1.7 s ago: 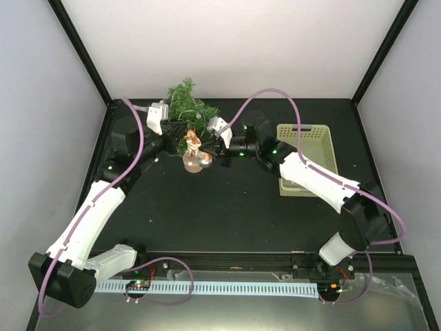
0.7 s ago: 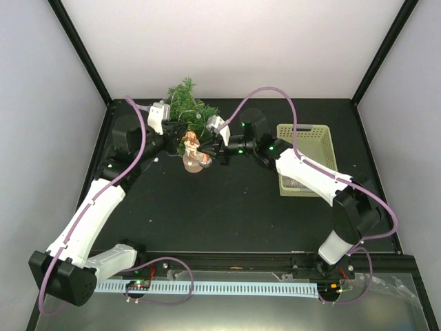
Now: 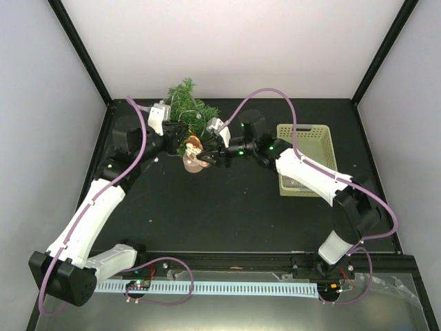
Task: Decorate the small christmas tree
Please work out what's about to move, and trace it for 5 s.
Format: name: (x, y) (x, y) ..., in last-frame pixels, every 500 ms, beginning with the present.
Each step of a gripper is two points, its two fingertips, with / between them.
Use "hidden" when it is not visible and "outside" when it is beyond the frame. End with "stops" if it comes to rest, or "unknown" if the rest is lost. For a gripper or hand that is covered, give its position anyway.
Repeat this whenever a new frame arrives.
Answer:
wooden snowman ornament: (196, 151) (198, 151) (196, 153) (193, 156) (190, 159) (188, 159) (186, 157) (190, 155) (193, 154) stops
robot's left gripper: (183, 125)/(187, 126) (183, 126)/(187, 127) (183, 126)/(187, 128) (183, 126)/(187, 128) (182, 126)/(187, 128) (181, 127)/(187, 129) (181, 127)/(187, 129) (181, 127)/(187, 129) (178, 127)/(186, 130) (175, 129)/(186, 133) (170, 145)/(184, 151)
robot's right gripper: (198, 157)/(201, 148) (200, 156)/(204, 142) (198, 160)/(203, 148) (198, 158)/(198, 158) (194, 161)/(194, 160) (191, 162)/(191, 161) (188, 156)/(189, 154) (192, 160)/(197, 153) (203, 163)/(212, 152) (210, 166)/(219, 157) (218, 165)/(229, 156)

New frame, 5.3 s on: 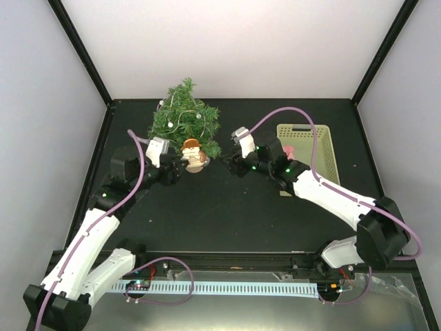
wooden snowman ornament: (194, 153) (194, 153) (193, 154) (191, 154) (192, 148) (187, 140) (180, 138) (180, 167) (184, 177) (183, 174) (181, 171)
robot's left gripper: (174, 157)/(187, 162) (174, 150)/(184, 154) (148, 156)/(164, 159) (145, 157)/(161, 160) (145, 158)/(161, 160) (146, 158)/(161, 160) (143, 158)/(160, 160) (148, 153)/(162, 154) (166, 153)/(176, 154) (166, 153)/(174, 153) (174, 152)/(178, 151)
robot's right gripper: (220, 159)/(231, 151) (205, 152)/(212, 144) (189, 151)/(196, 140) (190, 145)/(190, 145) (190, 139)/(190, 139) (186, 123)/(186, 123) (182, 132)/(182, 132) (178, 156)/(178, 156) (184, 178)/(184, 178) (183, 172)/(183, 172) (182, 170)/(182, 170)

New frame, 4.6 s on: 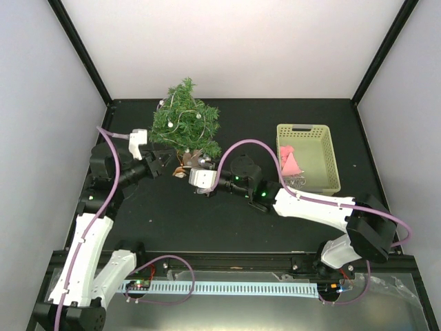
wooden snowman ornament: (183, 173) (180, 171) (178, 167) (176, 164) (177, 163) (179, 162) stops
robot's left gripper: (169, 151)/(175, 152) (178, 152)/(180, 151) (175, 146)/(175, 146) (175, 138)/(175, 138) (175, 136)/(175, 136) (176, 135)/(176, 135) (177, 136)/(177, 136) (177, 137)/(178, 137) (175, 140)/(179, 140) (171, 141)/(177, 142) (170, 142)/(175, 142)
robot's right gripper: (183, 171)/(183, 171) (182, 169)/(182, 169) (179, 167)/(179, 167) (176, 158)/(176, 158) (179, 156)/(179, 156) (180, 156)/(180, 156) (180, 156)/(181, 155) (181, 164)/(190, 149) (185, 164)/(197, 145) (188, 164)/(200, 144) (190, 165)/(202, 145)

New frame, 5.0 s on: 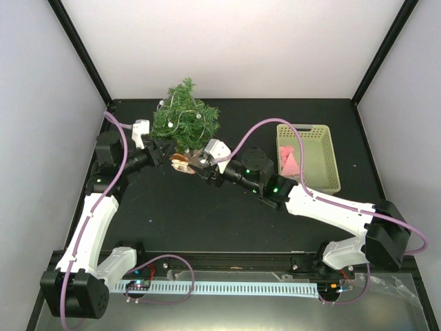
pink fabric bow: (287, 155) (287, 155) hidden hidden (287, 155) (287, 156) (294, 148) (273, 142) (251, 141) (236, 150) (240, 151)
pink triangle ornament with hook: (291, 165) (291, 165) hidden hidden (291, 165) (291, 167) (297, 159) (281, 155) (264, 156) (252, 165) (253, 167)
robot's left gripper: (170, 142)/(175, 142) (163, 140)/(175, 140) (150, 149)/(173, 154) (153, 163)/(177, 169) (152, 162)/(176, 169) (149, 161)/(174, 168) (145, 161)/(171, 166) (157, 161)/(176, 168) (176, 157)/(186, 166) (190, 155)/(195, 166) (202, 157)/(207, 167)
robot's right gripper: (190, 165)/(202, 145) (191, 163)/(207, 142) (240, 144)/(268, 134) (294, 146)/(304, 147) (288, 151)/(298, 152) (288, 154)/(296, 155) (297, 146)/(297, 146) (288, 129)/(288, 129) (256, 137)/(256, 137) (243, 146)/(243, 146) (238, 140)/(238, 140)

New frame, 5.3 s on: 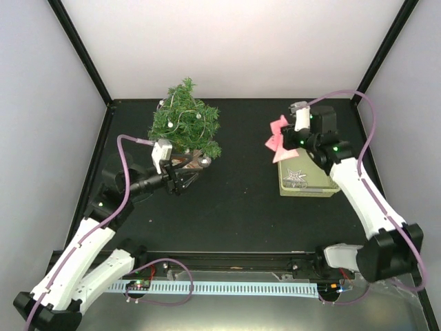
pink fabric bow: (278, 134) (298, 159) (297, 158) (300, 158) stops
pink triangle ornament with hook: (284, 151) (303, 166) (302, 167) (302, 168) (302, 165) (301, 160) (270, 142) (248, 139) (232, 142) (224, 144) (225, 144)
robot's left gripper: (192, 157)/(202, 171) (188, 161)/(199, 177) (187, 162)/(198, 179) (187, 163)/(199, 179) (187, 163)/(199, 180) (186, 163)/(198, 179) (174, 158)/(192, 172) (167, 159)/(188, 174) (158, 159)/(182, 174) stops
robot's right gripper: (281, 129)/(281, 129) (302, 149)/(303, 149) (299, 151)/(310, 152) (298, 165)/(308, 166) (305, 164)/(305, 164) (305, 155)/(305, 155) (270, 130)/(270, 130) (252, 130)/(252, 130) (227, 141)/(227, 141) stops

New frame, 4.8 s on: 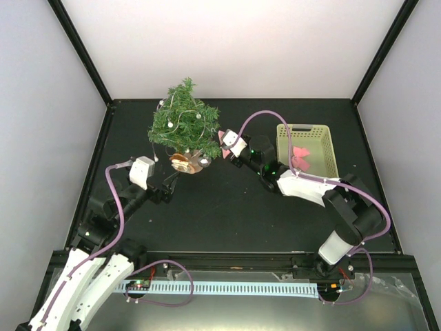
pink fabric bow: (300, 159) (300, 159) (300, 159) hidden hidden (301, 159) (301, 158) (294, 139) (266, 122) (232, 152) (223, 172)
pink triangle ornament with hook: (225, 144) (225, 145) (225, 148) (221, 149) (218, 151) stops
robot's left gripper: (155, 159)/(180, 173) (154, 159)/(179, 172) (153, 158)/(179, 172) (152, 158)/(178, 171) (150, 159)/(176, 171) (149, 159)/(175, 172) (149, 160)/(175, 172) (151, 160)/(175, 171) (163, 160)/(181, 166) (185, 160)/(193, 174) (190, 162)/(194, 177)
robot's right gripper: (226, 139)/(226, 139) (226, 140)/(226, 140) (226, 144)/(227, 142) (237, 145)/(248, 136) (285, 139)/(299, 137) (294, 153)/(304, 154) (295, 159)/(299, 159) (299, 144)/(299, 144) (271, 127)/(271, 126) (241, 160)/(241, 160) (229, 187)/(229, 187)

